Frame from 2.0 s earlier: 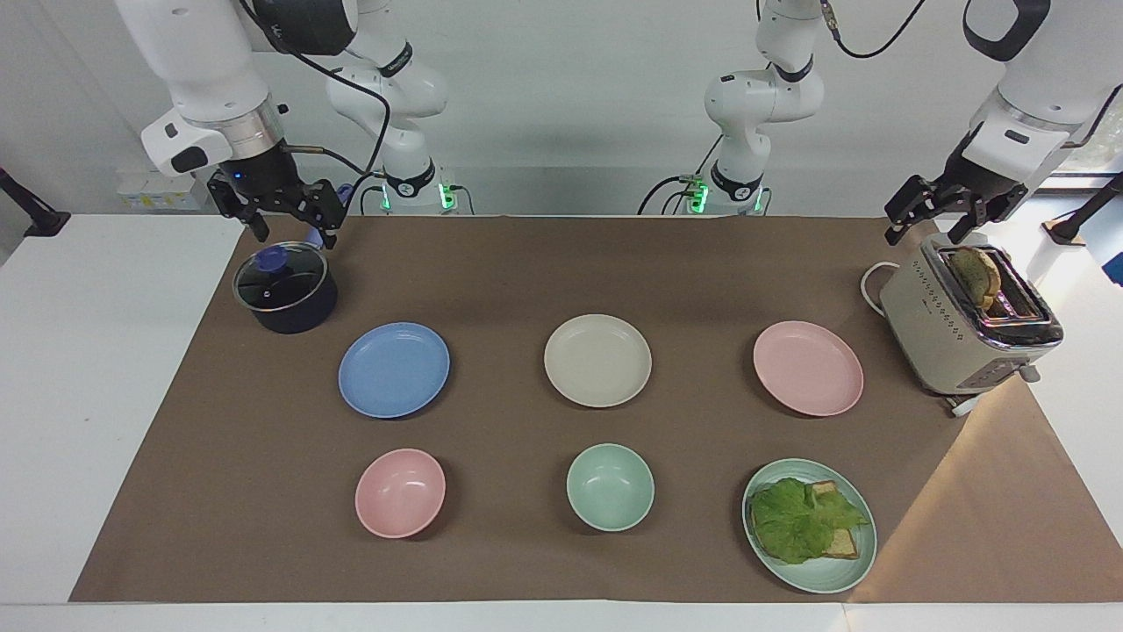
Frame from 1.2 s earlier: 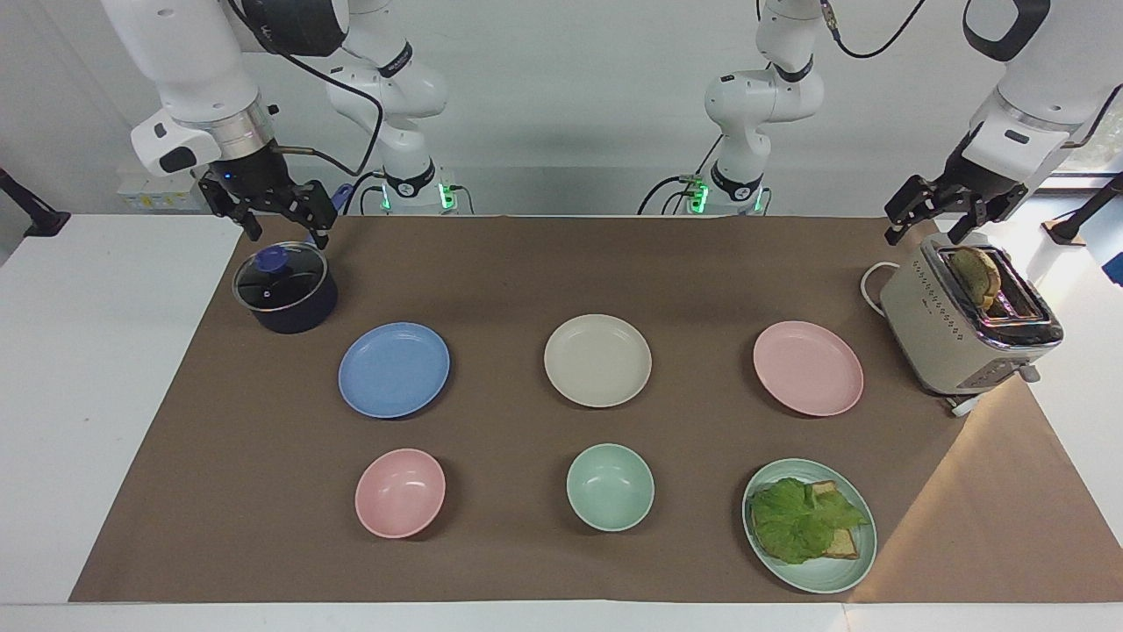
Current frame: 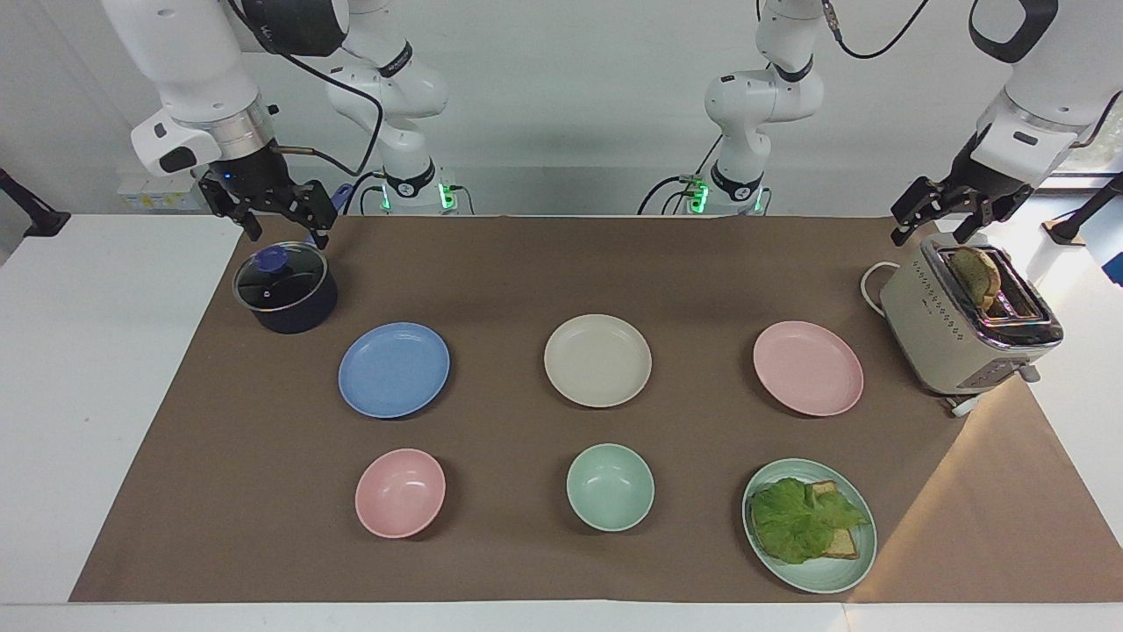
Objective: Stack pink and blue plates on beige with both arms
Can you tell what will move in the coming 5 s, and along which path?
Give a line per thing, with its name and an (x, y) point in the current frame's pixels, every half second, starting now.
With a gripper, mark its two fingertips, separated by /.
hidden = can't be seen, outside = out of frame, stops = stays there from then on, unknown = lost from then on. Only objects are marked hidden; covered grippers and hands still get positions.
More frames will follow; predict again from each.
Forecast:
pink plate: (807, 369) (807, 369) (807, 369) (807, 369) (804, 362) (798, 352) (768, 344) (688, 330) (620, 330) (598, 350) (598, 357)
robot's left gripper: (899, 241)/(957, 238) (868, 289)/(918, 284) (843, 324)/(886, 317) (829, 344)/(869, 337) (838, 345)/(853, 342) (845, 341)/(847, 341) (822, 322)/(824, 321) (731, 294)/(733, 292) (657, 303)/(659, 302) (641, 326)/(646, 324) (642, 336)/(678, 320)

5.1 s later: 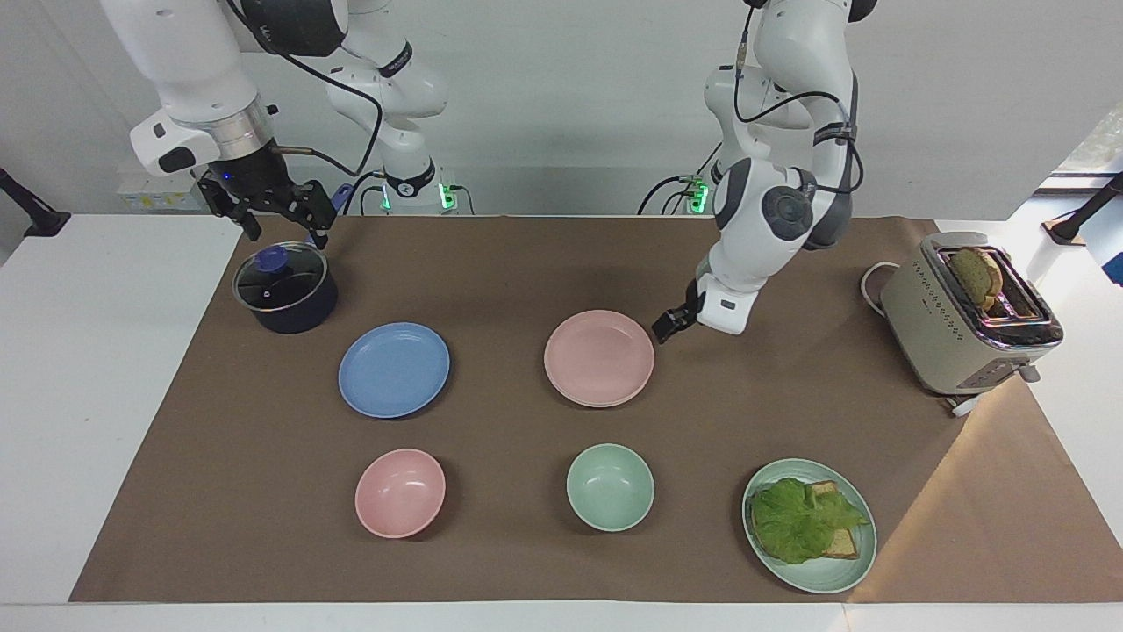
blue plate: (393, 370) (393, 370) (393, 370) (393, 370) (393, 370) (394, 371) (400, 371) (408, 343) (487, 318) (568, 317) (590, 322)
robot's left gripper: (664, 343)/(701, 325) (783, 333)/(830, 322) (834, 293)/(890, 289) (853, 259)/(913, 257) stops
robot's right gripper: (259, 236)/(321, 244) (254, 234)/(316, 242) (255, 258)/(317, 265) (298, 339)/(352, 341) (310, 360)/(355, 359) (332, 366)/(361, 366) (350, 367)/(351, 367) (350, 341)/(352, 341) (433, 319)/(435, 318) (507, 317)/(508, 317) (535, 320)/(537, 320)

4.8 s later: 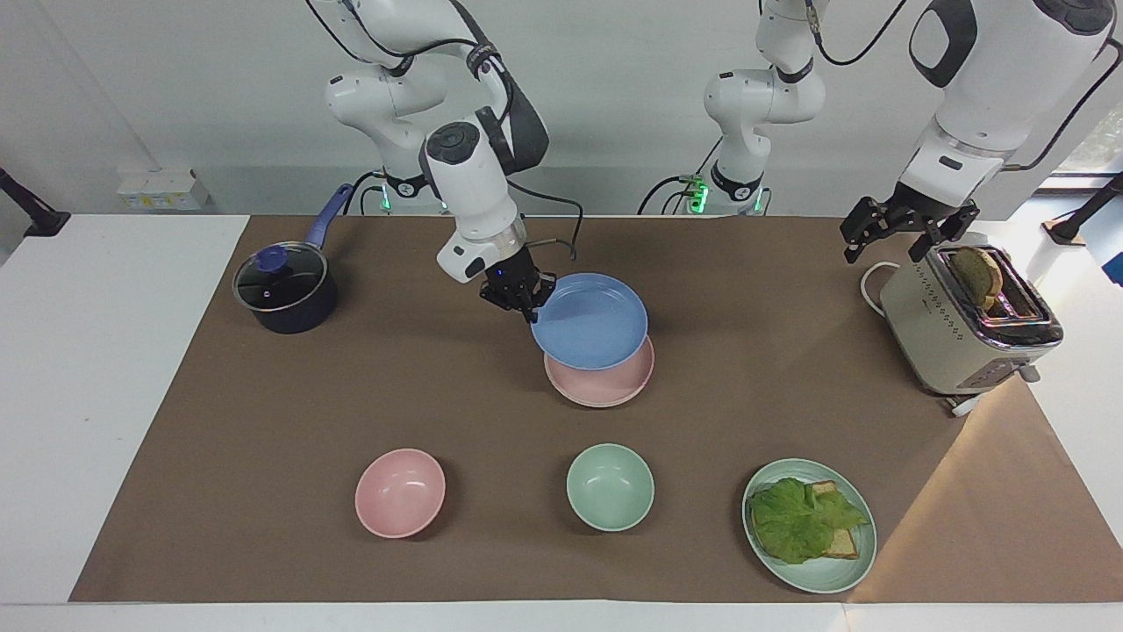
blue plate: (588, 321) (595, 323) (593, 340) (591, 353) stops
robot's right gripper: (532, 320)/(533, 320) (540, 323)/(542, 322) (538, 338)/(540, 338) (538, 347)/(542, 346) (524, 346)/(556, 343) (530, 346)/(552, 344) (515, 341)/(557, 337) (377, 307)/(428, 311) (265, 251)/(322, 260) (257, 226)/(319, 237) (267, 228)/(329, 237)

